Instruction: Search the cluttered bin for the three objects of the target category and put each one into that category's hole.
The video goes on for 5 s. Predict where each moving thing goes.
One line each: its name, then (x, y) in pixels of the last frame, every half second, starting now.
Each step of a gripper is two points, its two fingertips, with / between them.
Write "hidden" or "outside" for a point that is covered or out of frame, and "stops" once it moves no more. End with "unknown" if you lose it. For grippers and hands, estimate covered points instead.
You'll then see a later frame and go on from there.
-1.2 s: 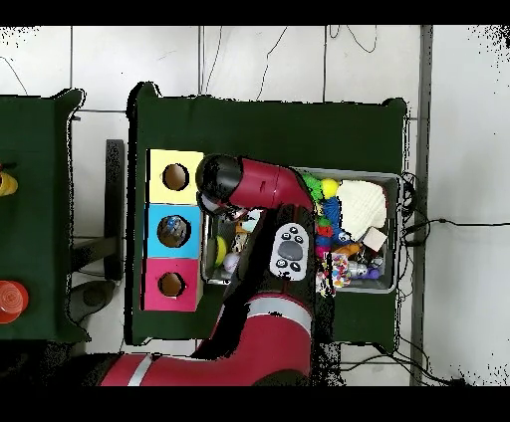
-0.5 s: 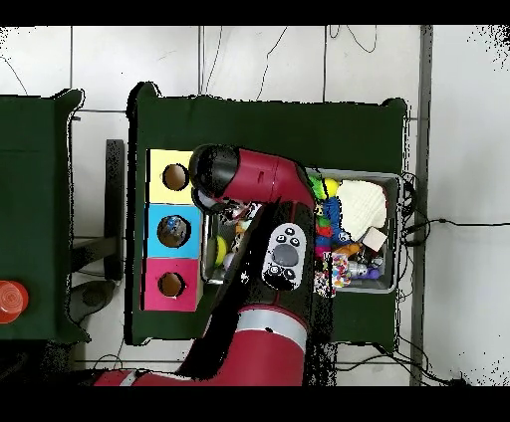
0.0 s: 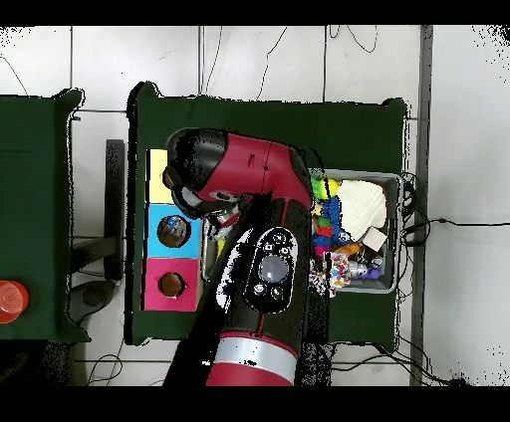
yellow plastic cup: hidden (1, 183) (7, 183) (13, 183) (14, 183) (15, 183) (16, 183) (17, 184) (36, 200) (36, 200) (31, 195)
gripper: (224, 218)/(225, 219) (215, 212)/(217, 214) (202, 203)/(203, 204) (191, 199)/(192, 200) (190, 213)/(191, 214) (187, 219)/(188, 220) (184, 218)/(185, 220) (179, 217)/(180, 219) (178, 217)/(179, 219) (175, 214)/(180, 222) (174, 213)/(182, 227)

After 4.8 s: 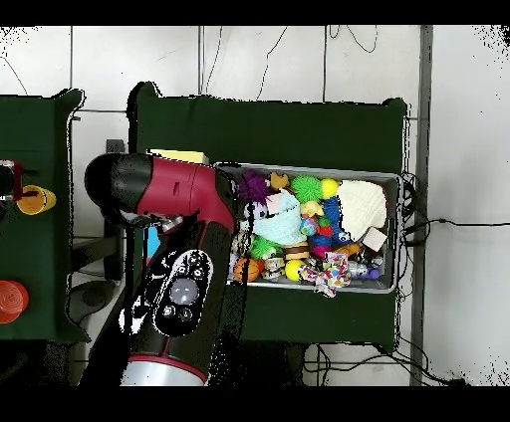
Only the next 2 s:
yellow plastic cup: (36, 200) (26, 190) (20, 185) (10, 180) (10, 180)
gripper: (173, 211)/(182, 225) (175, 213)/(183, 227) (182, 210)/(190, 225) (204, 205)/(213, 220) (219, 203)/(228, 218)

